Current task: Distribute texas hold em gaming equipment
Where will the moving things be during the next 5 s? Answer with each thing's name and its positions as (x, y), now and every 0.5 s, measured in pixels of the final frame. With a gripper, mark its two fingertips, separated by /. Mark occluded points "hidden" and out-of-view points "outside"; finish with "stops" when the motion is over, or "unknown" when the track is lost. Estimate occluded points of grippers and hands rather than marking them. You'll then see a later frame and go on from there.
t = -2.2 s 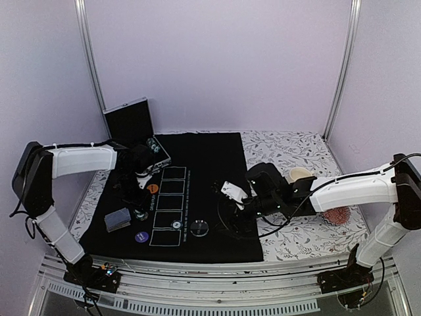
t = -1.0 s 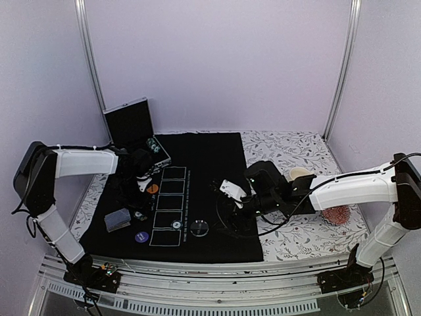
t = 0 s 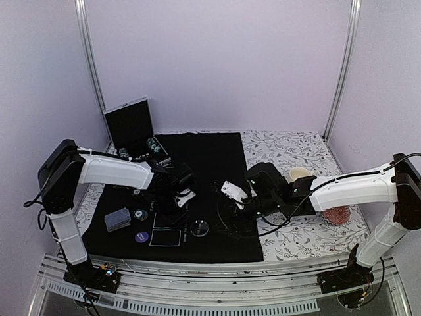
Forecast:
blue and white poker chip: hidden hidden hidden (176, 224) hidden hidden hidden hidden hidden hidden (184, 212)
left gripper: (172, 224)/(180, 227) (172, 223)/(180, 226) (171, 223)/(180, 225) (168, 222)/(177, 224) (169, 223)/(177, 225) (171, 225)/(179, 227) (172, 225)/(180, 227) (165, 218)/(173, 221) (135, 198)/(143, 200) (133, 204)/(143, 206) (146, 207)/(158, 208)

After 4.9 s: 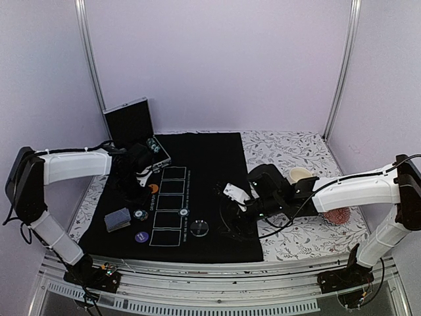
blue and white poker chip: (184, 212) hidden hidden hidden hidden hidden (146, 207) stops
left gripper: (136, 205)/(149, 207) (178, 212)/(188, 212) (176, 211)/(183, 212) (160, 208)/(168, 209) (141, 202)/(147, 200) (137, 188)/(140, 179) (134, 173)/(133, 158) (135, 147)/(136, 138) (113, 213)/(124, 208) (109, 222)/(118, 211) (111, 227)/(118, 212)
right gripper: (217, 231)/(236, 239) (218, 225)/(237, 233) (219, 225)/(238, 234) (219, 226)/(238, 235) (221, 221)/(239, 231) (226, 204)/(241, 218) (230, 187)/(242, 205) (229, 201)/(249, 216) (231, 208)/(253, 223) stops

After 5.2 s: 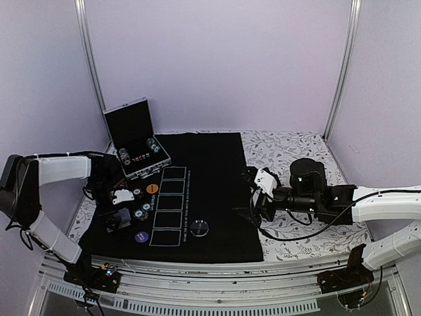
deck of blue-backed cards: (118, 219) (118, 219) (118, 219) (119, 218) (119, 205) (140, 187) (173, 188) (186, 201) (185, 203) (185, 203) (191, 199)
single blue-backed playing card: (117, 218) (117, 218) (117, 218) (118, 217) (119, 203) (140, 186) (173, 186) (186, 200) (185, 201) (185, 201) (191, 199)
left gripper: (112, 230)/(118, 212) (114, 230)/(117, 213) (114, 229)/(117, 213) (114, 228)/(116, 211) (112, 215)/(116, 198) (132, 196)/(137, 181) (163, 195)/(169, 181) (177, 208)/(184, 194) (176, 209)/(184, 195) (176, 209)/(184, 195) (163, 216)/(182, 185)
right gripper: (232, 209)/(255, 224) (232, 209)/(255, 225) (232, 209)/(255, 225) (232, 209)/(255, 225) (235, 207)/(258, 224) (242, 189)/(255, 201) (238, 176)/(241, 182) (214, 184)/(217, 191) (198, 187)/(200, 196) (194, 189)/(196, 198) (194, 190)/(196, 194)

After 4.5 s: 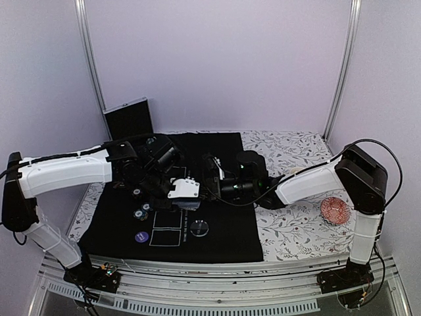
deck of blue-backed cards: (185, 203) (192, 198) (180, 194) (174, 196) (172, 198) (172, 198) (173, 199) (173, 200) (176, 200) (186, 202) (197, 203)
single blue-backed playing card: (185, 201) (192, 197) (180, 194) (174, 196) (172, 198) (172, 197) (173, 198) (173, 199) (176, 199) (186, 200) (197, 202)
left gripper: (176, 209)/(184, 195) (158, 217)/(180, 184) (160, 218)/(172, 178) (169, 215)/(169, 182) (172, 214)/(168, 183) (174, 212)/(168, 185) (175, 212)/(168, 186) (175, 212)/(168, 187) (177, 212)/(171, 189) (184, 214)/(180, 190) (192, 216)/(190, 191)
right gripper: (193, 189)/(196, 198) (195, 188)/(197, 192) (182, 184)/(184, 188) (176, 186)/(177, 190) (174, 187)/(175, 191) (174, 188)/(175, 192) (173, 187)/(175, 191) (172, 186)/(173, 190) (173, 188)/(175, 192) (184, 189)/(185, 193) (195, 190)/(197, 194)

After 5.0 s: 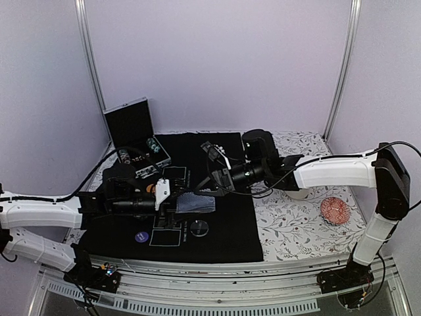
deck of blue-backed cards: (195, 203) (218, 204) (226, 209) stops
single blue-backed playing card: (195, 201) (218, 203) (226, 208) (226, 209) (226, 206) (226, 201) (226, 196) (226, 196) (225, 194) (224, 192) (206, 190)
left gripper: (191, 216)/(189, 191) (209, 217)/(209, 188) (217, 216)/(217, 189) (221, 218)/(227, 193) (221, 220)/(231, 195) (223, 219)/(231, 194) (222, 205)/(223, 175) (212, 191)/(213, 173) (207, 187)/(209, 176) (206, 182)/(209, 172) (189, 176)/(192, 165)
right gripper: (194, 190)/(195, 194) (217, 190)/(218, 194) (225, 198)/(227, 201) (226, 198)/(229, 202) (228, 196)/(231, 200) (230, 191)/(233, 195) (233, 180)/(237, 186) (233, 183)/(237, 188) (233, 185)/(236, 189) (231, 184)/(234, 187) (215, 182)/(216, 185)

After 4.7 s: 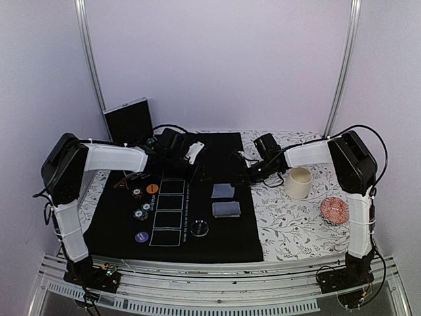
single blue-backed playing card: (223, 191) (194, 189) (166, 187) (145, 190) (122, 193) (139, 184) (159, 173) (141, 182) (121, 195) (133, 193) (161, 166)
left gripper: (206, 180)/(209, 171) (177, 173)/(180, 161) (148, 165)/(151, 151) (144, 165)/(147, 151) (141, 165)/(144, 150) (141, 165)/(144, 150) (141, 165)/(144, 150) (141, 165)/(144, 150) (141, 165)/(144, 150) (133, 154)/(137, 137) (149, 162)/(151, 148)
right gripper: (231, 183)/(233, 186) (203, 181)/(205, 184) (175, 180)/(177, 182) (155, 184)/(156, 187) (133, 190)/(134, 192) (148, 181)/(149, 183) (167, 170)/(168, 172) (149, 178)/(151, 181) (130, 191)/(132, 194) (143, 187)/(144, 190) (172, 156)/(173, 160)

